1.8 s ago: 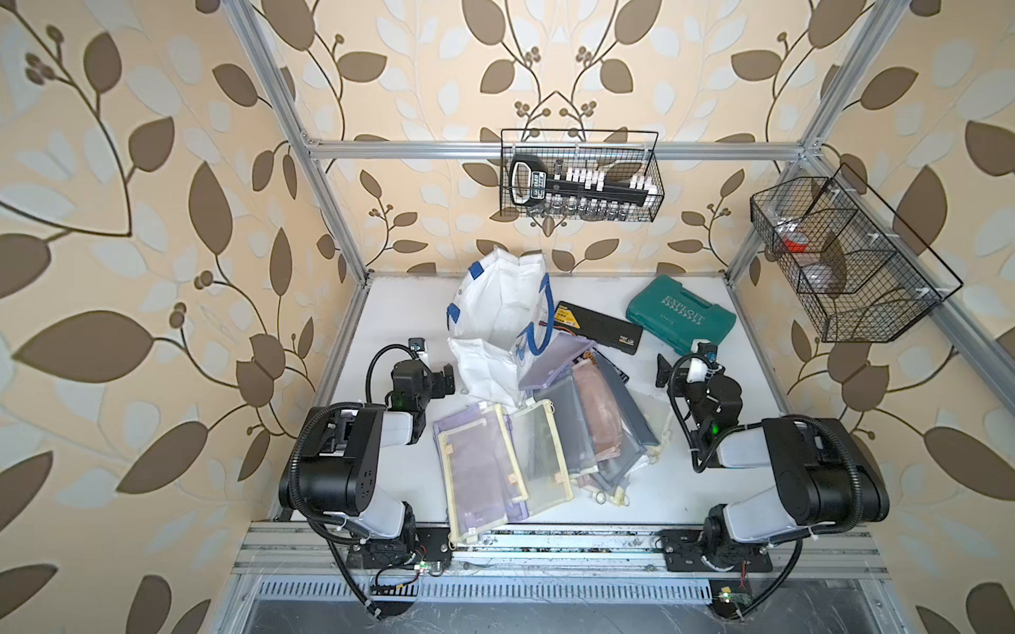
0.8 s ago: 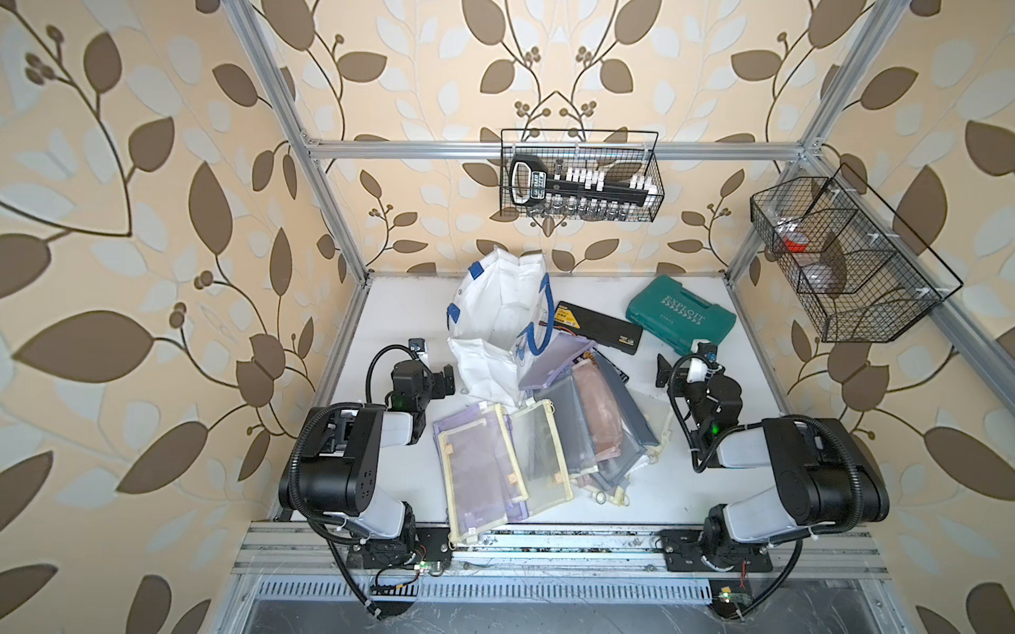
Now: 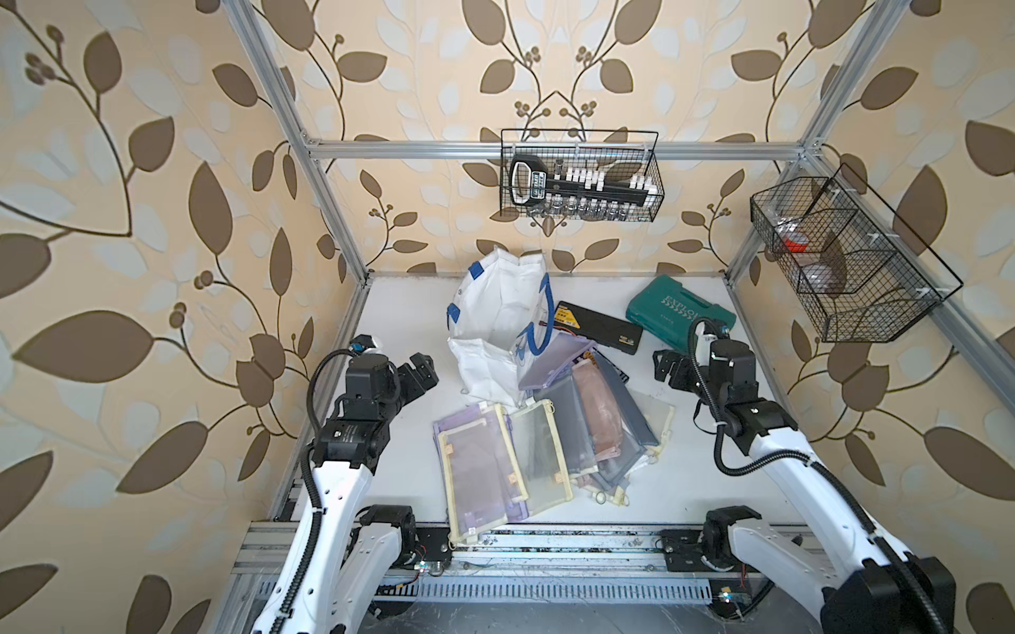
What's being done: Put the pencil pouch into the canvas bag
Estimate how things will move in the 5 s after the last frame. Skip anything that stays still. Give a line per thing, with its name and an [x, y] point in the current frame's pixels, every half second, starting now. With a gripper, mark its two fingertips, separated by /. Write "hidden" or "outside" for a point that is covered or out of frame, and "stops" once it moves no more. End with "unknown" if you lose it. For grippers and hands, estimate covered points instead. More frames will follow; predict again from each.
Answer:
yellow-trimmed mesh pouch: [482, 472] [482, 472] [482, 472] [482, 472] [485, 472] [503, 469] [557, 458] [561, 456] [574, 443] [586, 410] [566, 372]
purple mesh pouch: [479, 466] [479, 466] [479, 466] [479, 466] [481, 466] [488, 465] [506, 461] stops
purple mesh pouch: [481, 466] [481, 466] [481, 466] [481, 466] [482, 466] [488, 465] [506, 463] stops
yellow-trimmed mesh pouch: [485, 463] [485, 463] [485, 463] [485, 463] [486, 463] [493, 461] [509, 452] stops
purple mesh pouch: [482, 466] [482, 466] [482, 466] [482, 466] [483, 466] [490, 465] [511, 463] stops
yellow-trimmed mesh pouch: [539, 458] [539, 458] [546, 455] [603, 444] [634, 439] [626, 442] stops
gray mesh pouch: [568, 425] [568, 425] [576, 425] [626, 405] [653, 391] stops
pink mesh pouch: [596, 409] [596, 409] [601, 409] [659, 389] [693, 377] stops
blue-gray mesh pouch: [622, 406] [622, 406] [625, 406] [693, 378] [734, 361] stops
robot's left gripper: [394, 382]/[430, 360] [431, 451]/[465, 425] [437, 456]/[469, 429] [435, 463]/[468, 434] [432, 478]/[464, 445] [465, 485]/[500, 459] [533, 448]/[563, 435] [528, 459]/[549, 450] [553, 451]/[558, 449] [541, 439]/[570, 432] [564, 403]/[585, 401]
robot's right gripper: [656, 354]/[695, 362] [547, 426]/[581, 418] [527, 430]/[556, 427] [606, 383]/[637, 391] [557, 413]/[588, 407] [542, 432]/[570, 429] [565, 431]/[589, 433] [576, 442]/[596, 447] [573, 445]/[580, 448] [589, 422]/[589, 422] [587, 400]/[588, 400]

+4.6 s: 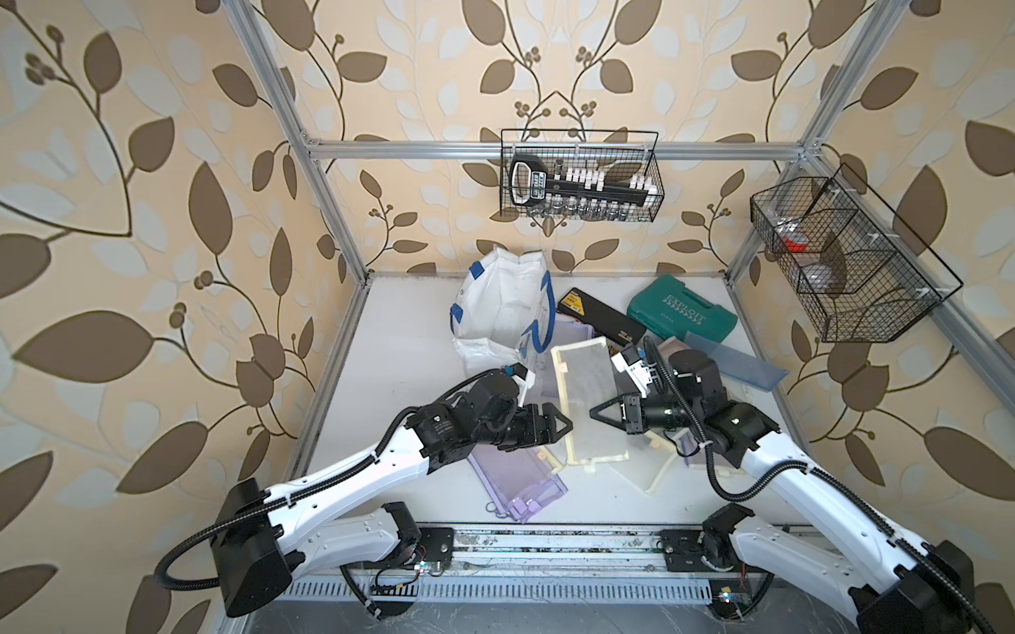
yellow-trimmed mesh pouch: [588, 403] [560, 364] [532, 325] [504, 287] [506, 298] [508, 309] [509, 319] stops
robot's left gripper: [541, 433]/[571, 426] [570, 402]/[583, 401] [557, 390]/[558, 390] [499, 310]/[501, 310] [495, 294]/[496, 295] [499, 319]/[500, 319] [486, 319]/[514, 326] [439, 410]/[482, 407] [441, 481]/[479, 459] [463, 480]/[493, 455] [489, 470]/[509, 454]
robot's right gripper: [591, 414]/[591, 414] [586, 398]/[586, 397] [581, 381]/[584, 379] [589, 365]/[612, 366] [593, 373]/[620, 373] [593, 373]/[620, 373] [592, 373]/[619, 374] [577, 409]/[604, 407] [557, 436]/[581, 432] [550, 452]/[573, 449] [540, 462]/[564, 462]

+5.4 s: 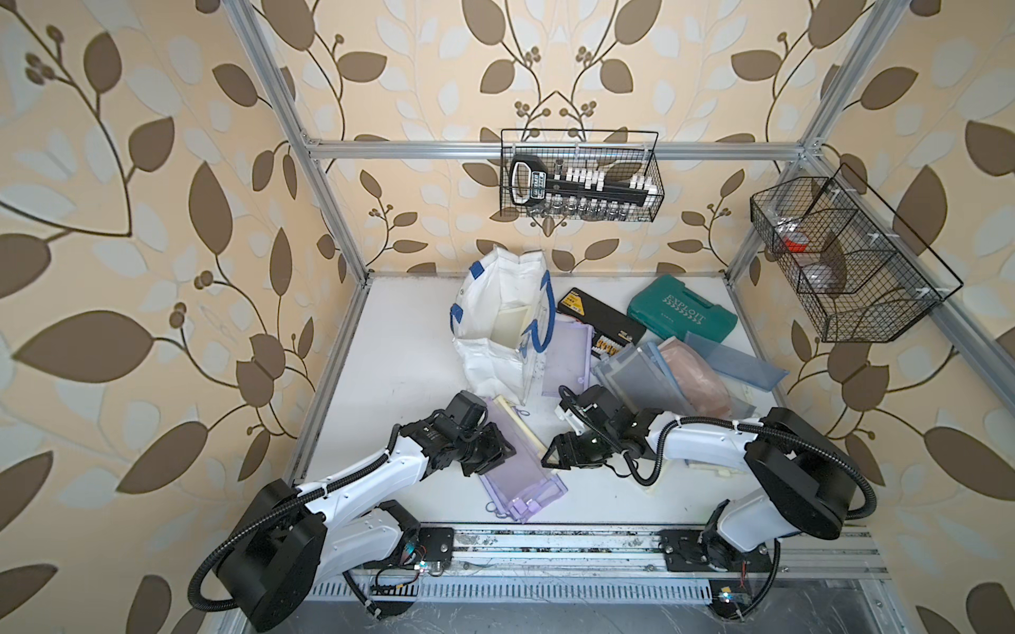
purple mesh pouch: [508, 461] [508, 461] [508, 461] [508, 461] [512, 454] [539, 424] [551, 399] [552, 380] [542, 340] [520, 301] [496, 298]
robot's left gripper: [504, 459]/[514, 451] [513, 443]/[521, 438] [480, 464]/[506, 448] [472, 486]/[495, 471] [486, 475]/[499, 466] [489, 449]/[519, 436] [522, 405]/[549, 392] [541, 382]/[548, 378] [541, 340]/[542, 340] [503, 282]/[504, 282] [496, 276]/[497, 276]
robot's right gripper: [543, 463]/[564, 463] [556, 456]/[565, 455] [538, 454]/[551, 451] [523, 465]/[533, 462] [523, 465]/[524, 464] [551, 446]/[551, 445] [559, 421]/[559, 420] [561, 409]/[561, 408] [567, 385]/[574, 374] [585, 366]/[610, 366] [585, 379]/[614, 381]

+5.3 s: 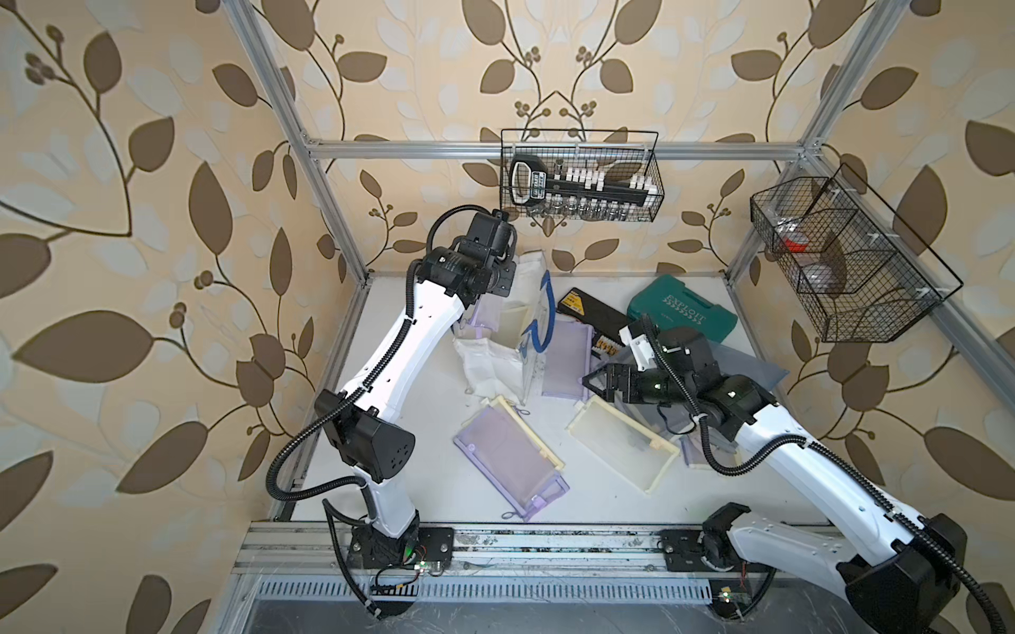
purple mesh pouch: [487, 300] [492, 314] [499, 322] stops
purple mesh pouch: [509, 461] [509, 461] [509, 461] [509, 461] [509, 461] [509, 461] [509, 461] [510, 461] [527, 458] stops
robot's left gripper: [493, 272]/[494, 273] [498, 291]/[499, 291] [491, 301]/[519, 308] [466, 325]/[512, 340] [439, 417]/[485, 419] [448, 489]/[488, 476] [461, 492]/[493, 479] [482, 484]/[506, 471] [504, 471]/[519, 463] [507, 468]/[510, 466] [505, 466]/[506, 465]
robot's right gripper: [584, 381]/[613, 383] [583, 382]/[612, 385] [582, 381]/[611, 384] [572, 399]/[603, 402] [553, 422]/[584, 422] [538, 444]/[568, 441] [527, 455]/[552, 451] [530, 462]/[548, 457] [549, 466]/[558, 464] [553, 456]/[571, 453] [544, 456]/[557, 453]

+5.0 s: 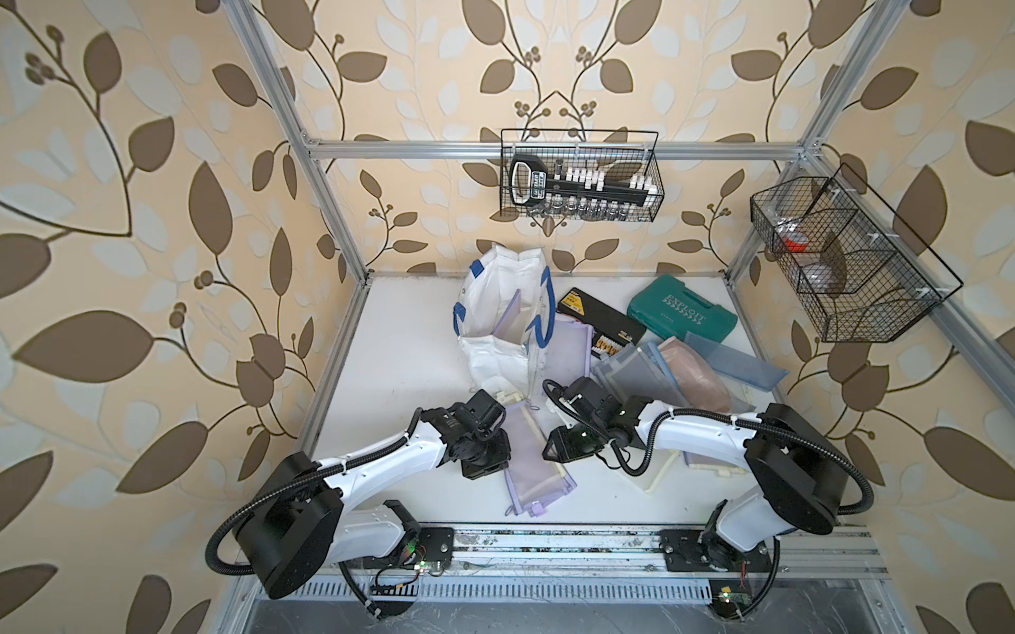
purple mesh pouch: [528, 456] [522, 456] [528, 449] [534, 439] [556, 420] [569, 406] [560, 385] [516, 311] [494, 265] [498, 310] [503, 317]
robot's left gripper: [505, 466]/[506, 465] [492, 464]/[493, 463] [505, 452]/[506, 451] [514, 443]/[515, 443] [497, 443]/[532, 438] [526, 409]/[557, 408] [550, 383]/[551, 383] [498, 301]/[499, 301] [489, 255]/[490, 255] [488, 291]/[489, 291] [481, 289]/[511, 293]
robot's right gripper: [544, 456]/[557, 453] [534, 449]/[549, 445] [533, 434]/[551, 432] [534, 435]/[541, 435] [561, 421]/[562, 421] [572, 408]/[573, 407] [560, 387]/[560, 386] [567, 358]/[593, 357] [573, 376]/[604, 377] stops

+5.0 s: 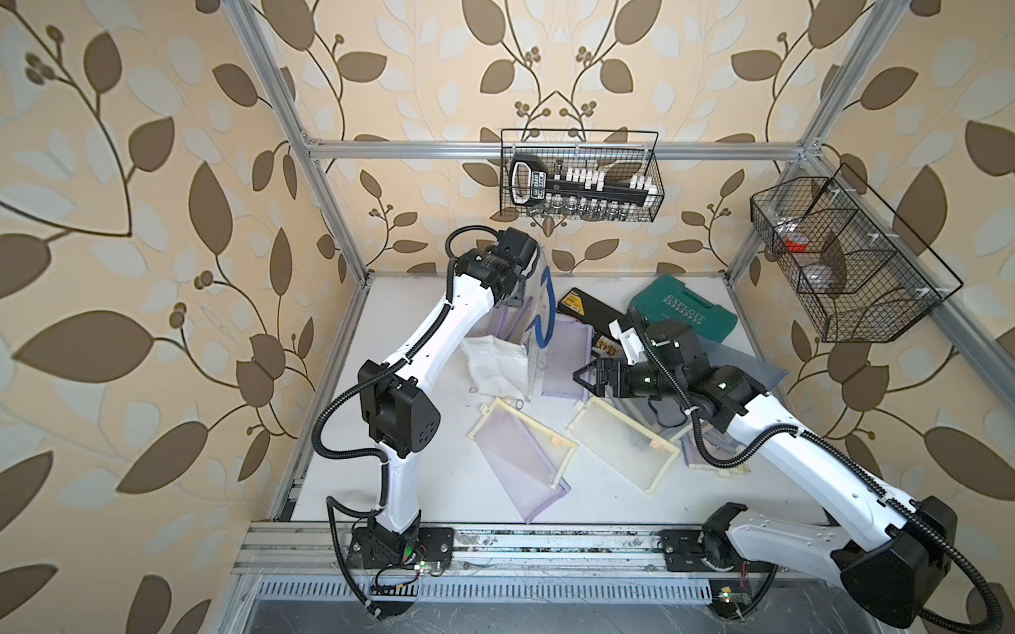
yellow-trimmed mesh pouch: [522, 444] [522, 444] [522, 444] [522, 444] [523, 445] [526, 447] [530, 446] [535, 440] [538, 371] [541, 277] [508, 290]
robot's left gripper: [481, 289]/[511, 294] [470, 349]/[510, 352] [472, 473]/[502, 461] [494, 468]/[513, 456] [499, 468]/[517, 454] [509, 459]/[522, 448] [516, 448]/[517, 447] [523, 435]/[524, 434] [543, 401]/[543, 401] [526, 282]/[527, 282] [497, 286]/[498, 286]
robot's right gripper: [575, 376]/[605, 377] [570, 397]/[600, 398] [546, 425]/[573, 426] [533, 424]/[555, 424] [539, 443]/[548, 442] [541, 452]/[543, 452] [550, 450]/[556, 449] [561, 435]/[584, 432] [589, 409]/[616, 417] [588, 404]/[616, 412] [590, 400]/[618, 407]

